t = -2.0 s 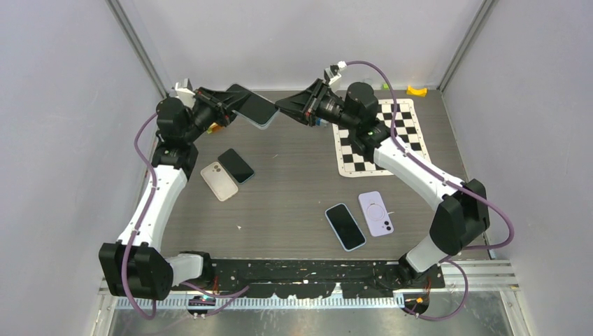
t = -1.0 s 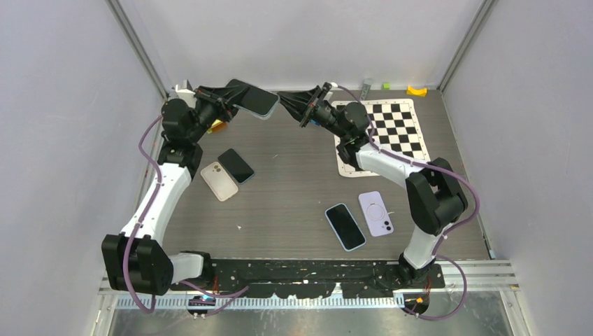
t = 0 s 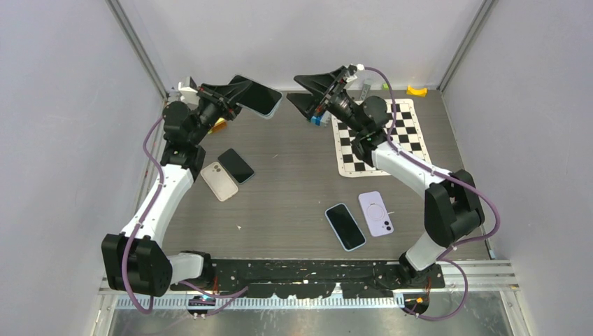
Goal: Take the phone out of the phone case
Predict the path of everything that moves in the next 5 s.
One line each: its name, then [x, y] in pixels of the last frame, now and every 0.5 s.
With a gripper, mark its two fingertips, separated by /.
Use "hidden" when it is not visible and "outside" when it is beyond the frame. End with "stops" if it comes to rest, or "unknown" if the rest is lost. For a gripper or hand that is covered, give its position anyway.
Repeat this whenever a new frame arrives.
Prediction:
clear phone case with white ring: [255, 97] [255, 98] [256, 97] [256, 95] [255, 93] [253, 89] [256, 95] [253, 102] [251, 104] [251, 105] [256, 109]
robot's right gripper: [294, 79]/[287, 95] [280, 90]/[278, 102] [278, 96]/[277, 96] [277, 93]/[276, 95] [277, 90]/[275, 92] [276, 88]/[274, 90] [280, 84]/[275, 98] [297, 82]/[295, 87] [273, 98]/[272, 103] [267, 97]/[271, 106] [266, 103]/[272, 111]

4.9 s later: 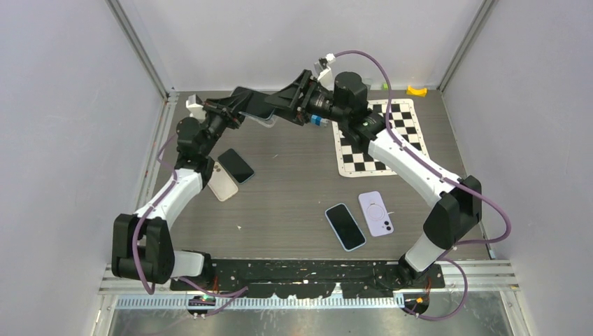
black phone: [255, 104] [259, 109] [267, 104] [273, 100] [274, 105] [274, 113] [280, 120] [288, 126] [288, 133] [288, 137] [288, 138]
clear phone case with white ring: [255, 108] [259, 112] [267, 107] [272, 104] [270, 108] [265, 115] [266, 132] [270, 148] stops
robot's left gripper: [252, 92]/[251, 91] [261, 94]/[261, 93] [263, 109]/[262, 96] [268, 128]/[271, 116] [272, 125]/[274, 116] [271, 121]/[272, 121] [271, 145]/[272, 144] [269, 158]/[276, 144] [262, 161]/[275, 144] [256, 153]/[271, 135] [249, 151]/[267, 136]
robot's right gripper: [266, 101]/[274, 111] [267, 112]/[268, 114] [272, 111]/[272, 112] [279, 104]/[279, 106] [278, 105]/[278, 107] [277, 110]/[277, 112] [287, 123]/[288, 124] [291, 128]/[292, 129] [289, 132]/[292, 135] [296, 141]/[312, 147] [322, 169]/[347, 169]

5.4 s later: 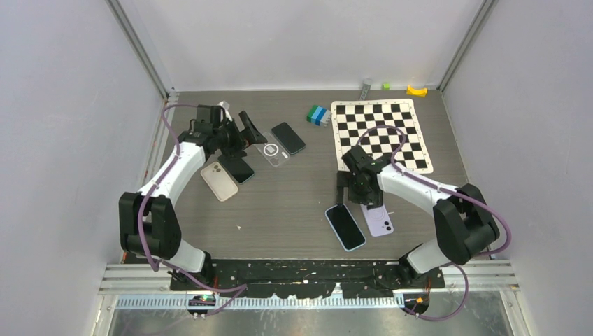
phone in light blue case: [345, 226] [345, 226] [343, 228] [341, 225] [335, 215] [317, 197] [305, 189] [292, 170] [259, 119] [255, 105] [254, 105]
robot's left gripper: [247, 153]/[266, 140] [247, 155]/[266, 142] [247, 157]/[266, 143] [242, 159]/[262, 147] [268, 173]/[285, 166] [290, 185]/[306, 178] [301, 177]/[304, 175] [290, 163]/[291, 163] [248, 110]/[248, 108] [243, 96]/[242, 94] [242, 97]/[241, 96]
robot's right gripper: [341, 205]/[367, 207] [338, 218]/[364, 224] [330, 235]/[356, 235] [332, 234]/[355, 232] [327, 220]/[348, 218] [307, 203]/[327, 199] [298, 196]/[317, 192] [301, 175]/[323, 175] [302, 143]/[317, 148] [274, 125]/[285, 127] [262, 120]/[266, 121]

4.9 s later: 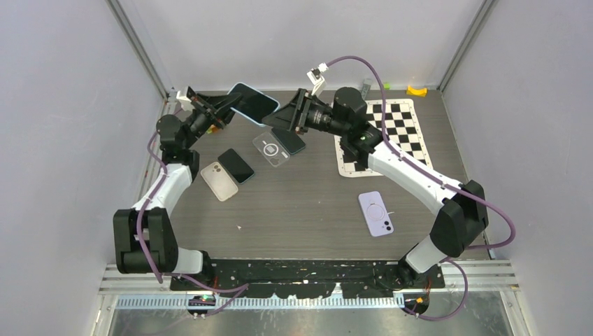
phone in light blue case: [254, 104] [253, 109] [256, 110] [260, 111] [261, 112] [260, 111] [259, 111] [257, 110] [255, 114] [254, 120] [255, 125]
robot's left gripper: [242, 96]/[241, 94] [243, 101]/[242, 99] [244, 103]/[243, 101] [250, 106]/[249, 103] [250, 103]/[249, 101] [250, 103]/[249, 101] [250, 102]/[249, 100] [245, 100]/[244, 98] [245, 109]/[244, 106] [247, 116]/[246, 111] [249, 120]/[247, 115]
robot's right gripper: [263, 121]/[268, 122] [263, 125]/[265, 125] [263, 128]/[267, 127] [263, 140]/[270, 137] [257, 141]/[268, 137] [262, 124]/[266, 126] [262, 124]/[267, 126] [262, 128]/[264, 129] [259, 136]/[261, 136] [258, 141]/[262, 139] [258, 148]/[262, 145]

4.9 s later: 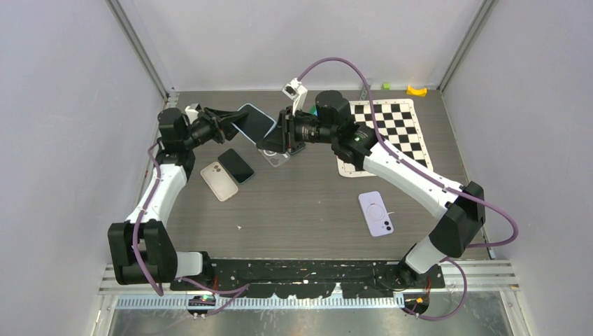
phone in light blue case: [255, 124] [257, 130] [250, 112] [246, 104] [245, 101] [243, 100] stops
robot's left gripper: [249, 119]/[247, 114] [250, 122]/[249, 120] [243, 104]/[242, 102] [239, 93]/[238, 91] [237, 91]/[236, 89] [236, 89]/[234, 87] [230, 83]/[228, 81] [230, 84]/[229, 83] stops
robot's right gripper: [259, 147]/[262, 144] [259, 146]/[260, 145] [280, 130]/[291, 129] [276, 106]/[281, 113] [270, 105]/[275, 113] [269, 106]/[270, 109] [266, 116]/[266, 116] [276, 97]/[277, 110] [266, 99]/[269, 104] [262, 102]/[262, 102] [263, 98]/[262, 100]

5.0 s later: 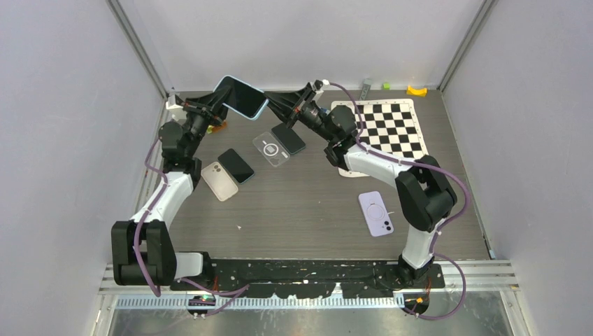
phone in light blue case: [241, 97] [245, 91] [247, 94] [252, 105] [252, 106] [255, 101] [256, 102] [257, 102] [258, 102] [259, 104] [263, 111]
robot's left gripper: [231, 88]/[230, 87] [234, 83]/[232, 81] [236, 85]/[234, 83] [241, 98]/[240, 96] [241, 98]/[240, 97] [246, 91]/[245, 89] [249, 92]/[247, 91] [248, 92]/[246, 90] [247, 92]/[245, 90] [251, 91]/[251, 90] [256, 113]/[255, 100]
robot's right gripper: [262, 98]/[262, 100] [267, 92]/[265, 95] [271, 91]/[268, 96] [280, 91]/[281, 96] [272, 104]/[274, 107] [267, 106]/[273, 110] [282, 105]/[285, 106] [274, 104]/[279, 105] [267, 101]/[275, 106] [269, 109]/[269, 110] [271, 116]/[271, 117]

